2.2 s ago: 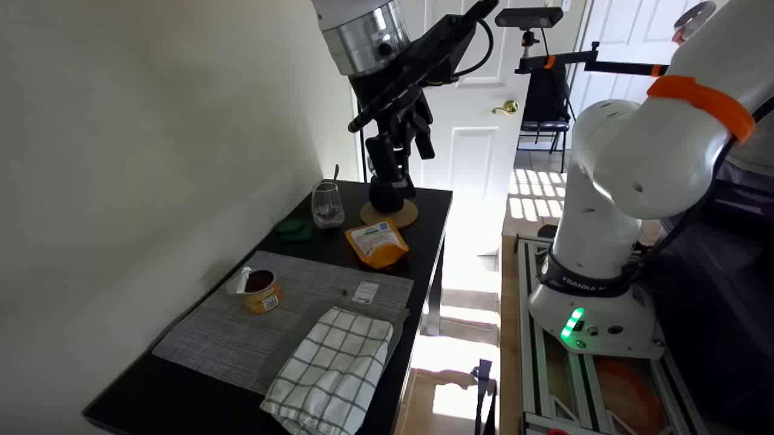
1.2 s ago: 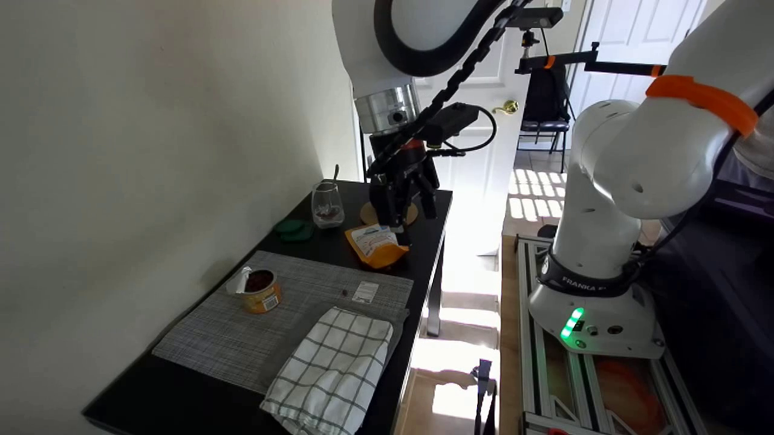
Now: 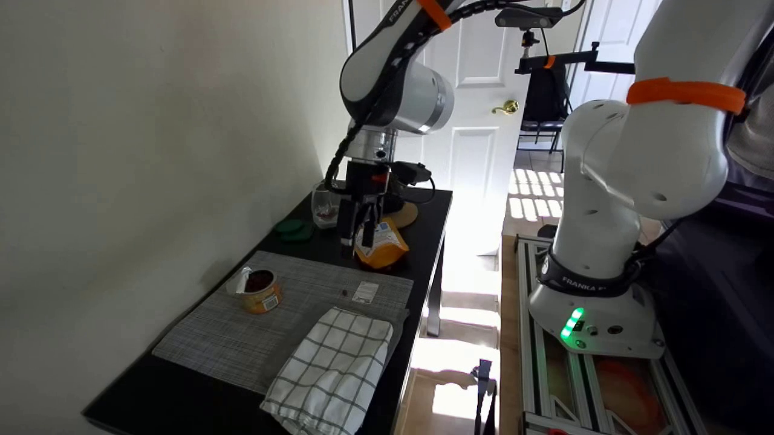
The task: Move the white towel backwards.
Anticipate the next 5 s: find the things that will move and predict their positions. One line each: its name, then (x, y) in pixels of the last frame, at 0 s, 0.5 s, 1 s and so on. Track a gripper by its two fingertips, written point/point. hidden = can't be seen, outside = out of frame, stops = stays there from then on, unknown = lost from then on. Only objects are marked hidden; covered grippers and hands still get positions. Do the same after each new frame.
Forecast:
white checkered towel: (329, 371) (329, 371) (329, 371) (329, 371) (328, 372) (317, 378) (312, 380) (321, 374) stops
grey quilted pot holder: (333, 355) (333, 355) (333, 355) (333, 355) (331, 356) (323, 362) (319, 364) (326, 358) stops
gripper: (366, 248)/(349, 259) (361, 279)/(347, 286) (364, 277)/(349, 285) (378, 288)/(364, 296) (376, 310)/(366, 318) (369, 322)/(360, 331) (363, 327)/(358, 333) (364, 296)/(355, 314) (370, 301)/(359, 317) (363, 290)/(349, 304) (366, 293)/(351, 312)

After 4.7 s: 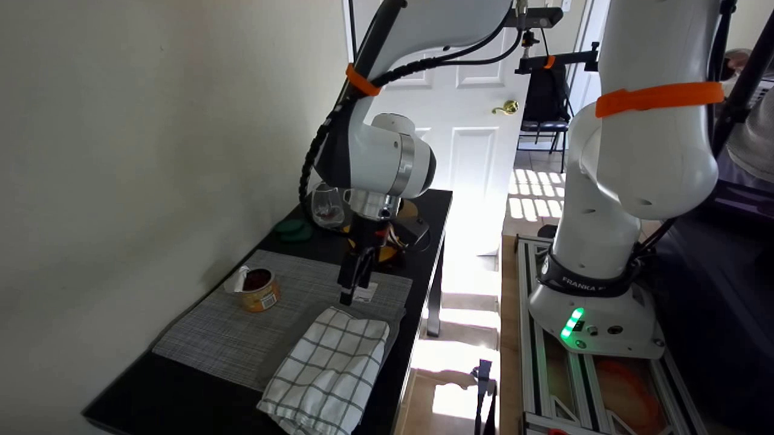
white checkered towel: (325, 371) (325, 371) (323, 372) (321, 374) (312, 379) (305, 384) (305, 386) (309, 368) (314, 332) (319, 338) (319, 338)
grey quilted pot holder: (329, 355) (329, 355) (328, 356) (326, 357) (318, 364) (311, 370) (310, 371) (311, 348) (317, 308) (327, 325) (327, 325)
gripper: (362, 288)/(347, 304) (369, 299)/(354, 318) (367, 311)/(350, 330) (363, 317)/(346, 335) (359, 323)/(346, 337) (353, 331)/(350, 333) (356, 333)/(356, 334) (347, 302)/(346, 302) (346, 253)/(346, 254) (360, 264)/(352, 274) (361, 269)/(346, 283)

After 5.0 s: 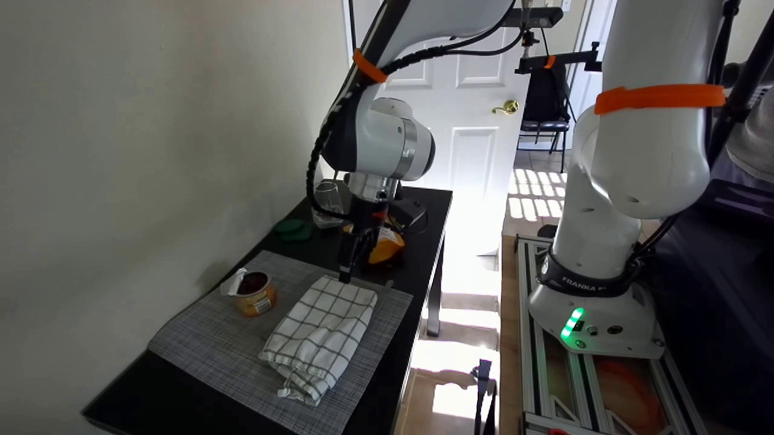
white checkered towel: (319, 338) (319, 338) (317, 341) (311, 348) (314, 354) (309, 330) (290, 317) (261, 321) (232, 326) (210, 292) (193, 233)
gripper: (361, 269)/(346, 283) (359, 282)/(343, 295) (349, 302)/(335, 315) (343, 316)/(338, 321) (341, 325)/(340, 327) (332, 304)/(332, 304) (305, 289)/(306, 289) (258, 280)/(258, 279) (211, 282)/(208, 280) (187, 255)/(183, 253) (189, 189)/(185, 187)

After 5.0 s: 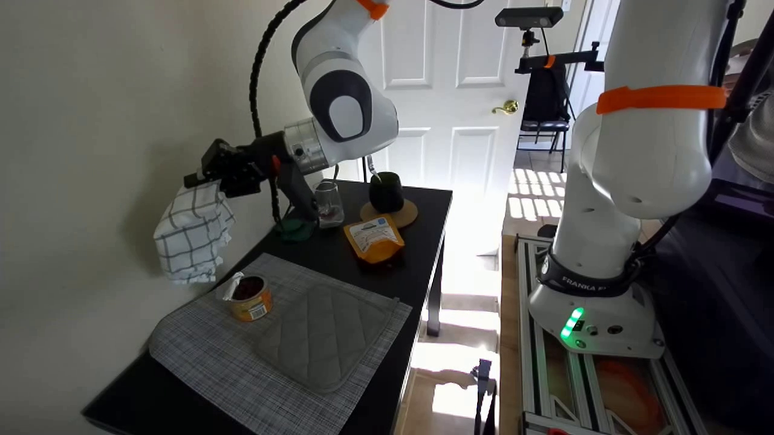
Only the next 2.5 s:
white checkered towel: (193, 233) (245, 195) (269, 211) (255, 232) (247, 242) (241, 249)
gripper: (189, 189)/(185, 187) (239, 155)/(236, 153) (258, 177)/(255, 176) (246, 205)/(242, 204) (217, 206)/(214, 205) (217, 178)/(190, 182)

